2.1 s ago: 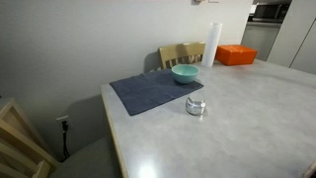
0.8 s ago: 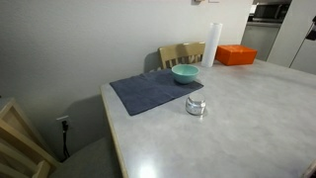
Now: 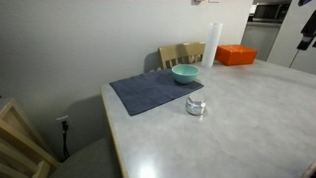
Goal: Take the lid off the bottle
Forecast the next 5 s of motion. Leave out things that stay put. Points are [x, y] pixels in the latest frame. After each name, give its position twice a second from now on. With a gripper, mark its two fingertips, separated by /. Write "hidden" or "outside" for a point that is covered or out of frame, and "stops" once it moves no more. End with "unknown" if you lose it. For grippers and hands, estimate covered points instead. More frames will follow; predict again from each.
gripper: [314, 46]/[302, 48] [304, 48]/[293, 55] [278, 51]/[270, 61] [250, 64]/[245, 75] [231, 69]/[229, 81] [226, 70]/[223, 81] [212, 78]/[208, 87] [205, 84]/[201, 95] [201, 90]/[196, 102] [198, 86]/[193, 98] [196, 92]/[191, 102]

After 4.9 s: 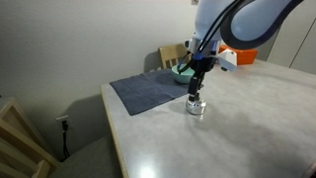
gripper: [197, 89]/[192, 100] [196, 95]/[191, 106] [195, 97]/[190, 108] [196, 96]/[189, 107] [195, 92]/[187, 103] [202, 91]/[190, 101] [205, 93]/[193, 103] [203, 92]/[191, 101] [203, 91]/[189, 100] [204, 91]/[190, 99] [207, 93]/[194, 101]

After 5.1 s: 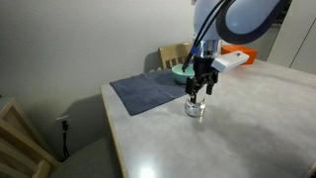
gripper: [208, 94]/[194, 102] [208, 98]/[194, 106] [208, 99]/[194, 107] [207, 98]/[194, 107] [205, 95]/[193, 104] [206, 94]/[194, 103] [205, 94]/[194, 103] [202, 97]/[195, 104] [202, 98]/[194, 105] [201, 100]/[192, 108] [198, 99]/[188, 108]

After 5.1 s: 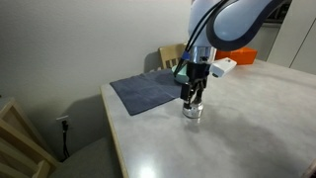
silver jar lid: [194, 102] [194, 102] [194, 102] [193, 98] [192, 93] [193, 87] [204, 76] [213, 81] [222, 88] [222, 92] [221, 96]
gripper: [198, 99]/[187, 108] [199, 98]/[187, 107] [199, 98]/[186, 107] [196, 98]/[187, 104] [195, 96]/[186, 103] [194, 84]/[185, 90] [206, 72]/[197, 78] [220, 77]/[211, 82] [225, 85]/[216, 91] [224, 94]/[218, 99] [223, 96]/[216, 101]

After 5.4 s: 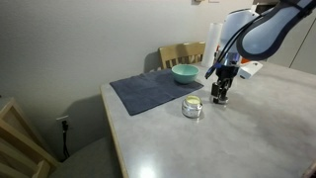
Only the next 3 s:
gripper: [222, 97]/[216, 102] [222, 97]/[216, 102] [222, 96]/[216, 102] [222, 95]/[213, 103] [216, 90]/[208, 100] [214, 74]/[203, 86] unknown

